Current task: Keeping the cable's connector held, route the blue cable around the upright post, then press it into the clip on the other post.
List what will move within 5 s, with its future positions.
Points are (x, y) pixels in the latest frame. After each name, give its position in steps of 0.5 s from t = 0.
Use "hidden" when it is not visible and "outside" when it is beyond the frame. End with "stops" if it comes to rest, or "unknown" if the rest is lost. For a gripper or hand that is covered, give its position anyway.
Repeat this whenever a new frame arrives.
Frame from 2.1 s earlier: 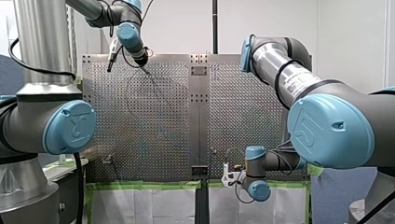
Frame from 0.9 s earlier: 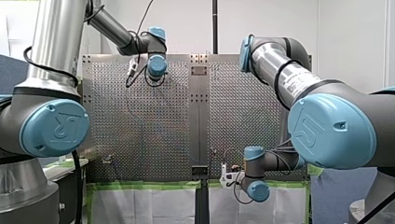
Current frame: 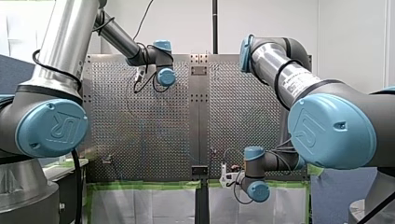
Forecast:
robot's left gripper: (162, 76) (158, 82) (160, 82) (157, 86) (159, 88) (157, 94) (159, 98) (160, 105) (161, 111) (160, 123) (160, 130)

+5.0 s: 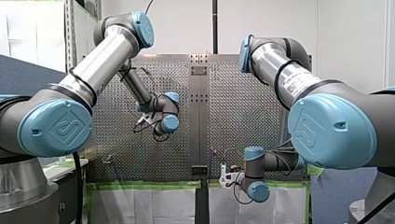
robot's left gripper: (160, 130) (167, 141) (172, 144) (174, 145) (179, 149) (183, 156) (186, 158) (190, 167) (199, 166) (201, 164) (200, 163)

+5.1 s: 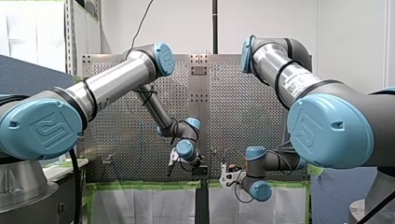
robot's left gripper: (200, 162) (199, 162) (197, 165) (196, 161) (195, 160) (194, 159) (201, 155) (203, 148) (201, 151) (205, 156) (206, 156)
robot's right gripper: (234, 171) (234, 171) (235, 171) (236, 162) (239, 160) (244, 161) (245, 159) (247, 156) (251, 157) stops

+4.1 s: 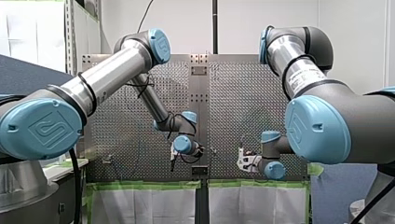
robot's left gripper: (202, 152) (205, 156) (206, 156) (205, 154) (206, 155) (207, 150) (206, 147) (201, 144) (202, 145) (199, 147) (200, 142)
robot's right gripper: (251, 158) (252, 160) (252, 159) (252, 156) (252, 157) (252, 157) (251, 153) stops

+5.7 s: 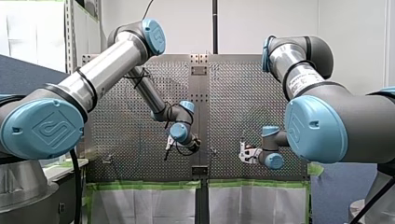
robot's left gripper: (199, 147) (208, 150) (210, 151) (209, 152) (210, 152) (213, 149) (219, 140) (209, 129) (204, 109) (195, 90) (187, 87)

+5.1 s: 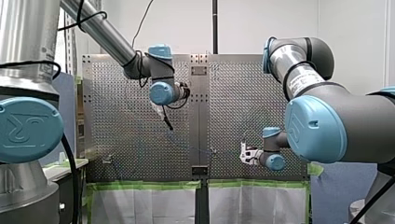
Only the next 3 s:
robot's left gripper: (187, 90) (188, 100) stops

